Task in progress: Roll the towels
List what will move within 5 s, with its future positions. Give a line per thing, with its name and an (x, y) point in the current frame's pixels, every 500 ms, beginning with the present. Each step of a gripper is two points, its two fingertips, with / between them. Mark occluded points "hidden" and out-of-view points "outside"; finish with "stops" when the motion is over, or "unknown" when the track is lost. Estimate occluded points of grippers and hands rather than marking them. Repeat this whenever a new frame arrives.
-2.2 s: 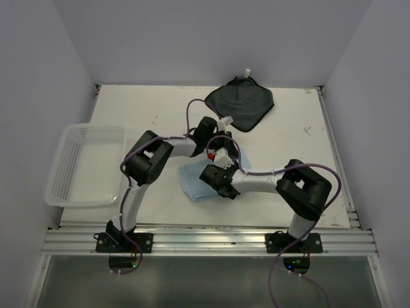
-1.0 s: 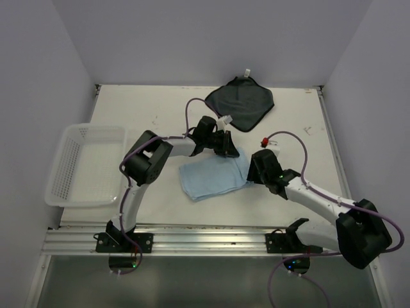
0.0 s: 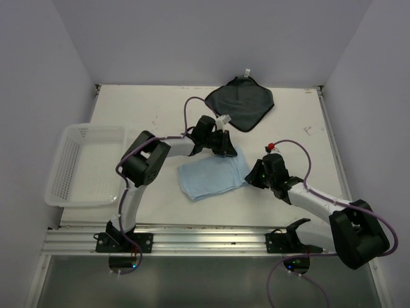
light blue towel: (213, 175) (213, 175) (212, 176) (211, 177) (209, 178) (206, 181) (205, 182) stops
robot's left gripper: (235, 154)/(236, 154) (232, 151)/(234, 151) (232, 142)/(234, 142) (232, 144)/(234, 144) (236, 147)/(238, 147) (237, 159)/(238, 159) (232, 164)/(234, 164) (231, 166)/(233, 167) stops
robot's right gripper: (246, 178)/(248, 179) (248, 180)/(249, 180) (246, 181)/(248, 181) (245, 182)/(246, 181) (242, 182)/(243, 182) (237, 182)/(238, 182) (236, 183)/(237, 182) (234, 184)/(238, 182) (230, 185)/(239, 181) (235, 183)/(247, 181) (232, 183)/(244, 183)

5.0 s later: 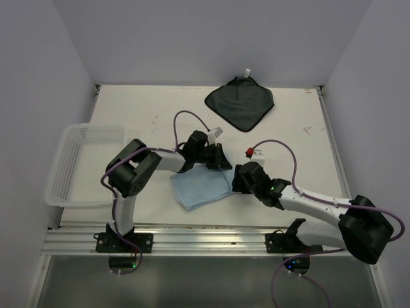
light blue towel: (202, 184) (202, 184) (202, 184) (202, 186) (199, 188) (196, 190) (196, 193) (195, 197) (195, 201) (195, 205) (195, 206)
robot's left gripper: (231, 167)/(232, 167) (230, 167)/(231, 167) (229, 167)/(231, 167) (230, 162)/(233, 162) (230, 157)/(234, 157) (228, 161)/(231, 161) (225, 165)/(229, 164) (220, 172)/(224, 172) (217, 175)/(220, 175) (215, 177)/(218, 177) (214, 178)/(217, 178)
robot's right gripper: (233, 183)/(244, 183) (232, 184)/(240, 185) (235, 183)/(238, 184) (235, 185)/(238, 184) (230, 187)/(233, 186) (227, 188)/(229, 187) (225, 189)/(227, 188) (225, 190)/(226, 189) (225, 191)/(226, 189) (222, 194)/(230, 189) (222, 193)/(234, 186)

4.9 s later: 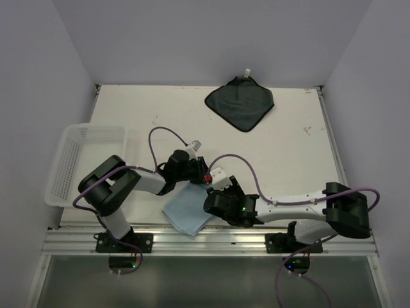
light blue towel: (195, 206) (195, 206) (194, 207) (194, 207) (193, 208) (193, 205) (196, 191) (193, 181) stops
robot's left gripper: (214, 178)/(217, 178) (214, 178)/(216, 178) (214, 178)/(216, 178) (212, 178)/(215, 178) (211, 175)/(213, 175) (206, 162)/(210, 162) (209, 151)/(213, 151) (207, 145)/(211, 146) (207, 147)/(211, 147) stops
robot's right gripper: (221, 193)/(233, 186) (224, 185)/(234, 182) (220, 190)/(230, 187) (219, 194)/(227, 191) (219, 195)/(222, 194) (220, 193)/(223, 192) (226, 182)/(229, 181) (219, 173)/(222, 173) (218, 178)/(221, 178) (221, 177)/(224, 176) (219, 181)/(222, 180)

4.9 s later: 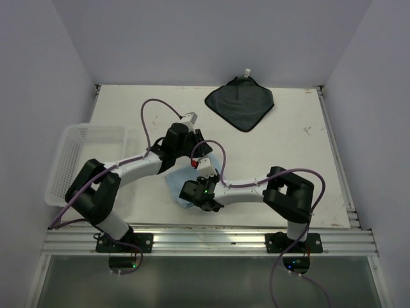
robot's left gripper: (208, 149)/(211, 149) (212, 149)/(215, 149) (216, 159)/(218, 158) (214, 164)/(217, 164) (215, 165)/(217, 165) (214, 165)/(217, 165) (215, 165)/(217, 165) (214, 165)/(216, 164) (213, 165)/(215, 164) (212, 157)/(214, 157) (209, 152)/(212, 152)
robot's right gripper: (219, 181)/(222, 180) (218, 181)/(221, 180) (218, 181)/(221, 180) (217, 182)/(220, 181) (222, 180)/(228, 179) (216, 181)/(229, 179) (226, 180)/(235, 182) (220, 183)/(226, 185) (221, 185)/(223, 185) (228, 183)/(230, 183) (226, 185)/(227, 184)

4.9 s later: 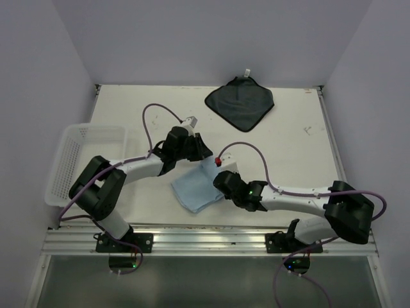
light blue towel: (199, 185) (196, 186) (192, 189) (191, 192) (189, 194) (189, 195) (189, 195) (187, 195) (187, 194) (197, 188) (200, 188)
robot's left gripper: (209, 153)/(212, 153) (210, 152)/(212, 152) (207, 164)/(209, 164) (205, 168)/(207, 168) (203, 171)/(206, 170) (203, 171)/(205, 170) (203, 171)/(205, 170) (203, 171)/(205, 170) (207, 159)/(209, 158) (207, 159)/(210, 158) (213, 163)/(215, 163)
robot's right gripper: (227, 185)/(228, 185) (219, 189)/(220, 188) (212, 191)/(213, 190) (211, 191)/(212, 190) (208, 191)/(215, 185) (212, 186)/(227, 181) (207, 193)/(220, 189) (210, 195)/(214, 193) (210, 191)/(214, 189) (216, 190)/(219, 187) (217, 192)/(219, 189)

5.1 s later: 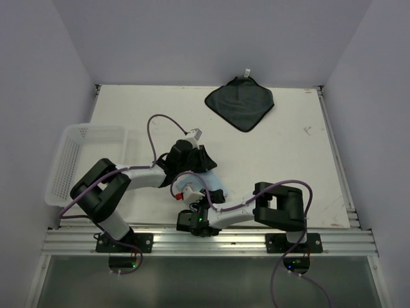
light blue towel: (201, 188) (202, 192) (201, 194) (201, 194) (201, 194) (200, 194) (197, 193) (193, 191) (190, 190) (190, 191) (191, 194)
robot's left gripper: (214, 165)/(217, 165) (214, 172)/(216, 172) (214, 172)/(216, 172) (213, 173)/(215, 173) (213, 173)/(215, 173) (211, 172)/(214, 172) (205, 158)/(208, 158) (204, 157)/(207, 157) (203, 156)/(206, 156) (199, 169)/(203, 169) (198, 173)/(202, 172)
robot's right gripper: (217, 192)/(220, 190) (215, 195)/(221, 189) (211, 195)/(224, 186) (217, 180)/(231, 177) (212, 194)/(224, 192) (214, 194)/(218, 193) (216, 191)/(219, 191) (208, 196)/(212, 194) (201, 192)/(205, 189) stops

